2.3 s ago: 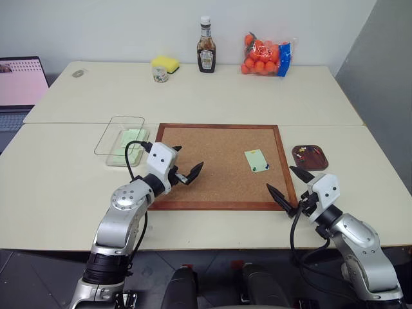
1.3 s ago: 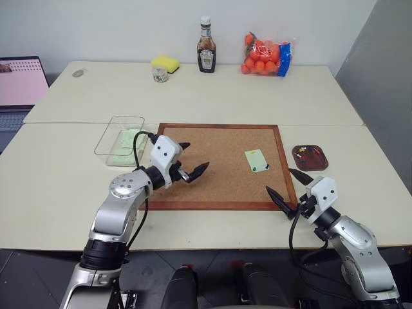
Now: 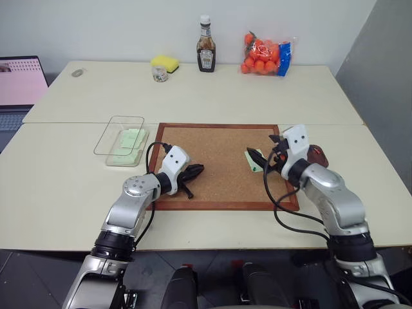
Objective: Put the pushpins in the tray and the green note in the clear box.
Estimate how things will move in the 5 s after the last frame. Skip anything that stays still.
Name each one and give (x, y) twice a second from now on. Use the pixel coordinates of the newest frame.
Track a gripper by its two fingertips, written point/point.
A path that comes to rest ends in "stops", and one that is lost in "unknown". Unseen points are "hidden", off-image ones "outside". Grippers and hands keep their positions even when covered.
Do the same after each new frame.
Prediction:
yellow pushpin: hidden (253, 152) hidden hidden hidden hidden hidden (306, 157) (306, 157) (306, 157) hidden
right gripper: (247, 148)/(268, 136) (243, 151)/(262, 143) (245, 152)/(257, 148) (249, 152)/(254, 150) (261, 148)/(263, 147) (286, 143)/(289, 142) (304, 149)/(306, 147) (305, 158)/(310, 150) (302, 161)/(310, 148) (308, 151)/(324, 142) (254, 170)/(271, 161)

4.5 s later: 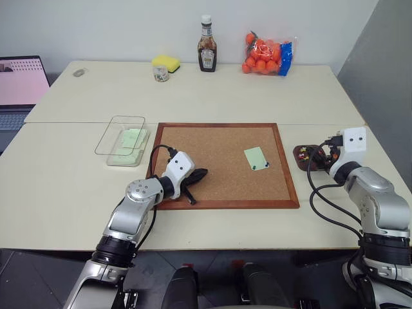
blue pushpin: (267, 165) (267, 165) (267, 165) (267, 165) (267, 165) (265, 164) hidden hidden hidden (309, 153) (309, 153)
right gripper: (308, 151)/(324, 142) (254, 170)/(271, 161) (254, 167)/(271, 159) (258, 162)/(276, 156) (259, 164)/(271, 161) (263, 164)/(267, 162) (265, 156)/(268, 154) (299, 152)/(301, 150) (309, 153)/(311, 151) (307, 157)/(314, 150) (286, 162)/(297, 153)

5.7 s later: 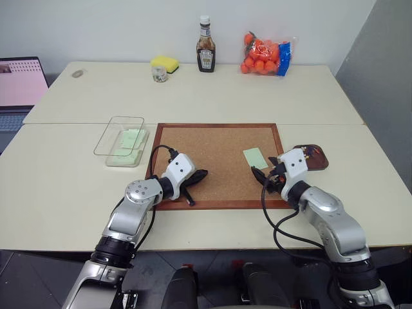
green note: (256, 158) (256, 158) (256, 156) (258, 150) (258, 145) (254, 144) (247, 146) (243, 146) stops
left gripper: (207, 170)/(208, 172) (207, 170)/(208, 172) (207, 170)/(209, 172) (207, 169)/(209, 171) (208, 163)/(211, 167) (217, 146)/(224, 160) (230, 141)/(237, 157) (237, 144)/(240, 153) (239, 147)/(241, 150) (237, 148)/(241, 152) (236, 150)/(240, 153)
right gripper: (251, 167)/(268, 157) (250, 166)/(261, 159) (250, 162)/(256, 158) (253, 152)/(257, 149) (252, 145)/(255, 143) (249, 144)/(251, 142) (244, 144)/(246, 141) (239, 144)/(242, 141) (238, 143)/(239, 140) (241, 137)/(243, 135) (257, 136)/(260, 134)

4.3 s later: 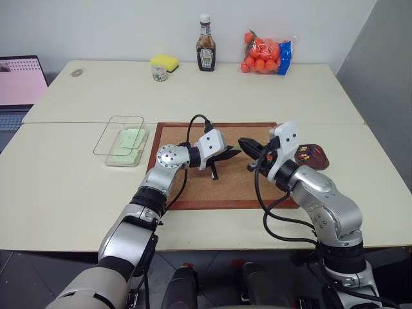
green note: (241, 146) (241, 147) (241, 147) (242, 148) (241, 148) (240, 148) (223, 134) (170, 123) (126, 121) hidden (127, 142)
left gripper: (238, 147)/(242, 151) (236, 150)/(240, 153) (237, 150)/(240, 153) (237, 149)/(239, 152) (236, 148)/(238, 151) (235, 148)/(238, 151) (219, 135)/(222, 138) (167, 130)/(170, 131) (125, 131)/(128, 132) (112, 130)/(117, 130) (108, 123)/(129, 123)
right gripper: (238, 140)/(241, 138) (244, 132)/(247, 130) (277, 141)/(279, 139) (310, 150)/(312, 148) (308, 152)/(312, 148) (307, 154)/(313, 148) (304, 145)/(316, 139) (252, 147)/(264, 135) (205, 156)/(216, 133) (195, 159)/(207, 131) (198, 156)/(211, 128)

